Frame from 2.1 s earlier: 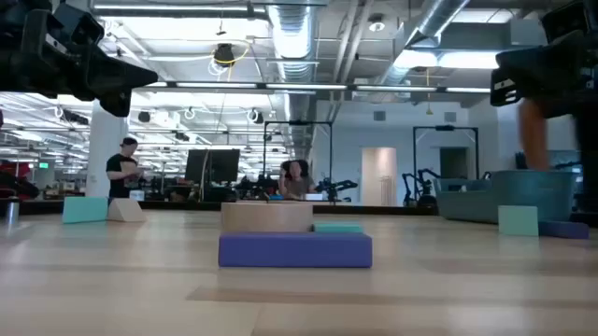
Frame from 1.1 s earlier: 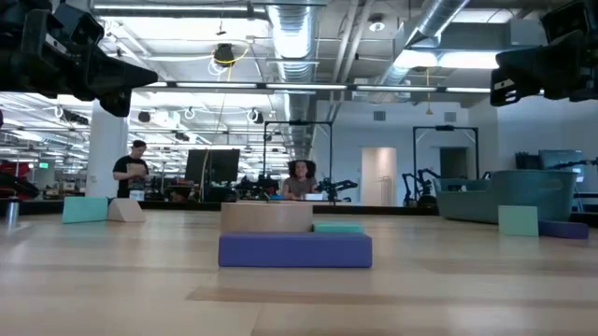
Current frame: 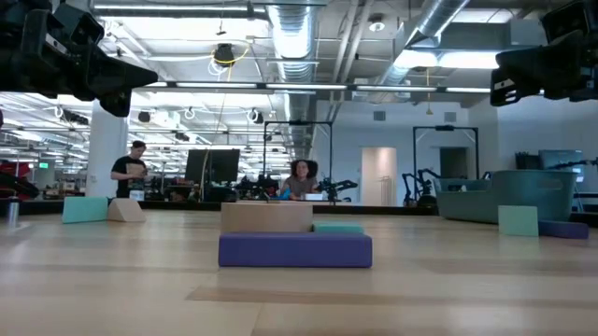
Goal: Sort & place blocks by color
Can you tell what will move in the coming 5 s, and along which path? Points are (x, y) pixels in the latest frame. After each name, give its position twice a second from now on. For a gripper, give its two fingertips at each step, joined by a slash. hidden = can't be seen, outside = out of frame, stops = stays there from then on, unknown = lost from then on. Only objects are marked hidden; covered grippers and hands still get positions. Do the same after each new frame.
robot's left gripper: (156, 81)/(156, 81) (160, 82)/(160, 82) (165, 87)/(165, 87) (178, 79)/(178, 79) (209, 100)/(213, 97) (255, 132)/(267, 126) (262, 138)/(274, 134) (260, 141)/(273, 133) (274, 142)/(287, 137) (280, 177)/(295, 180) (275, 196)/(289, 197)
robot's right gripper: (502, 63)/(497, 65) (508, 12)/(503, 15) (480, 43)/(477, 46) (469, 46)/(466, 49) (435, 76)/(434, 80) (423, 74)/(423, 78) (390, 82)/(392, 85) (378, 101)/(380, 103) (389, 94)/(392, 96) (388, 100)/(398, 108) (390, 107)/(401, 115)

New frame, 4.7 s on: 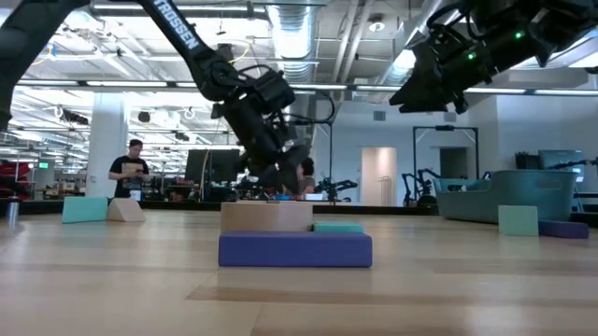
small wooden block: hidden hidden hidden hidden (281, 146) (289, 112) (294, 99) (295, 91) (296, 87) stops
robot's left gripper: (282, 191)/(296, 192) (271, 205)/(285, 206) (274, 208)/(279, 210) (266, 204)/(271, 207) (274, 149)/(278, 149) (291, 112)/(288, 110) (291, 115)/(290, 115) (293, 100)/(294, 101) (293, 97)/(294, 98) (295, 90)/(293, 91) (295, 96)/(293, 98)
robot's right gripper: (389, 103)/(400, 111) (391, 108)/(402, 115) (391, 109)/(402, 116) (384, 93)/(394, 104) (381, 83)/(390, 95) (356, 59)/(357, 67) (348, 42)/(350, 50) (337, 47)/(341, 58) (308, 54)/(316, 62) (287, 79)/(294, 81) (288, 81)/(292, 82)

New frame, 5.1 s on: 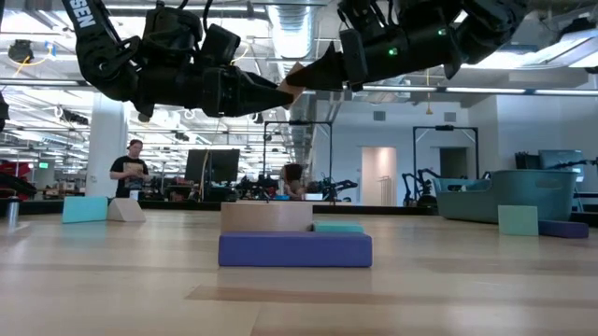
small wooden block: (292, 85) (351, 99) (411, 120) (462, 149) (482, 176) (486, 194) stops
robot's left gripper: (295, 97)/(293, 98) (270, 124)/(280, 129) (265, 127)/(273, 126) (267, 125)/(276, 123) (264, 130)/(274, 129) (257, 136)/(268, 138) (236, 131)/(248, 133) (203, 142)/(214, 141) (248, 117)/(250, 111) (260, 115)/(263, 117) (275, 130)/(263, 114)
robot's right gripper: (288, 81)/(292, 83) (334, 86)/(339, 89) (406, 112)/(415, 115) (454, 146)/(466, 147) (472, 182)/(487, 178) (472, 188)/(494, 180) (449, 151)/(468, 150) (425, 123)/(438, 124) (394, 79)/(404, 90) (377, 80)/(388, 93) (394, 77)/(404, 88)

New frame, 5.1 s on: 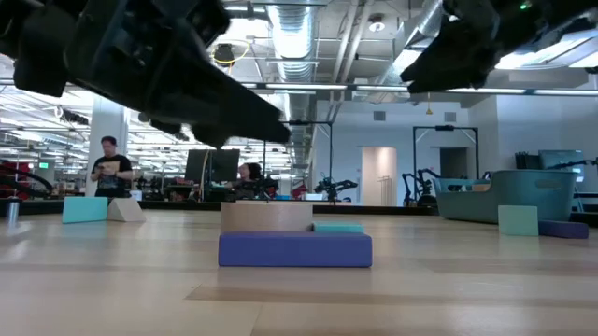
wooden half-round block: (267, 220) (269, 220) (270, 220) (285, 220) (291, 219) (294, 219) (294, 219) (282, 220) (299, 197) (306, 144) (309, 136)
robot's left gripper: (296, 137)/(287, 124) (284, 200)/(281, 211) (261, 195)/(260, 208) (293, 201)/(292, 203) (294, 200)/(294, 200) (296, 192)/(297, 203) (312, 200)/(312, 209) (302, 220)/(299, 227) (314, 192)/(314, 195) (317, 139)/(318, 142) (330, 106)/(331, 110)
robot's right gripper: (401, 77)/(409, 90) (453, 44)/(455, 68) (464, 36)/(468, 62) (468, 35)/(470, 63) (478, 30)/(477, 60) (481, 26)/(478, 58) (481, 26)/(478, 58) (481, 27)/(478, 59) (448, 56)/(455, 84) (385, 72)/(391, 115) (319, 82)/(328, 128)

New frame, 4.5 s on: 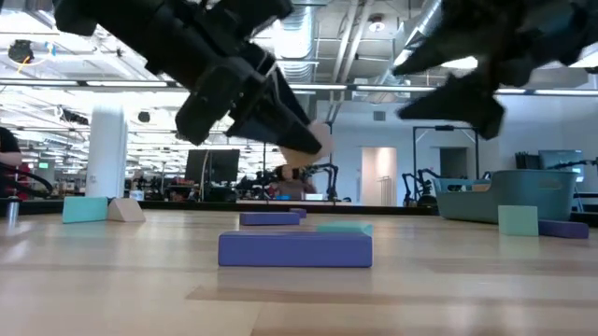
small wooden block: (483, 194) (483, 194) (483, 194) (483, 194) (483, 194) (483, 194) (483, 194) (483, 194) (478, 194) (471, 194) (466, 194)
wooden half-round block: (306, 144) (309, 136) (313, 128) (322, 120) (350, 109) (379, 97) (423, 109) (491, 157) hidden hidden hidden
robot's left gripper: (317, 139)/(318, 142) (330, 106)/(331, 110) (330, 109)/(332, 113) (328, 117)/(331, 121) (306, 117)/(317, 130) (244, 156)/(255, 178) (260, 131)/(274, 131) (224, 89)/(240, 80) (230, 91)/(243, 77) (228, 94)/(241, 79) (199, 145)/(219, 128)
robot's right gripper: (385, 72)/(391, 115) (319, 82)/(328, 128) (305, 84)/(317, 126) (311, 110)/(319, 133) (337, 133)/(346, 147) (391, 91)/(400, 99) (422, 109)/(433, 115) (487, 158)/(504, 159) (495, 195)/(516, 192) (476, 177)/(501, 178) (410, 97)/(425, 116)

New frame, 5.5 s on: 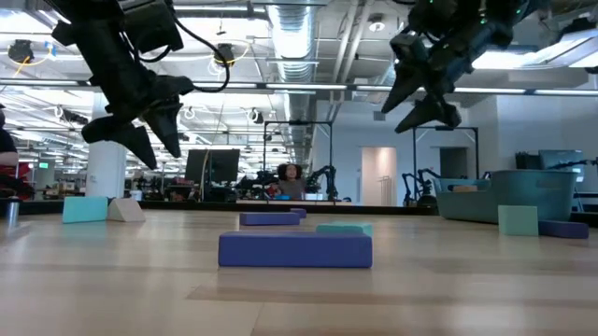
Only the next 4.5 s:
wooden triangular block: (125, 211) (125, 211) (113, 210) (105, 210) (105, 210) (105, 210) (116, 210) (173, 212) (186, 212) (179, 211)
robot's left gripper: (156, 167)/(176, 157) (135, 202)/(135, 201) (119, 224)/(113, 228) (145, 200)/(153, 203) (94, 200)/(126, 207) (161, 204)/(185, 198) (91, 201)/(119, 206) (158, 212)/(186, 205) (216, 183)/(212, 185) (198, 214)/(178, 220)
robot's right gripper: (379, 111)/(393, 131) (376, 83)/(387, 108) (377, 80)/(387, 106) (376, 82)/(386, 107) (378, 81)/(387, 107) (381, 84)/(390, 109) (382, 81)/(390, 107) (382, 81)/(390, 107) (383, 78)/(391, 105) (384, 71)/(392, 100)

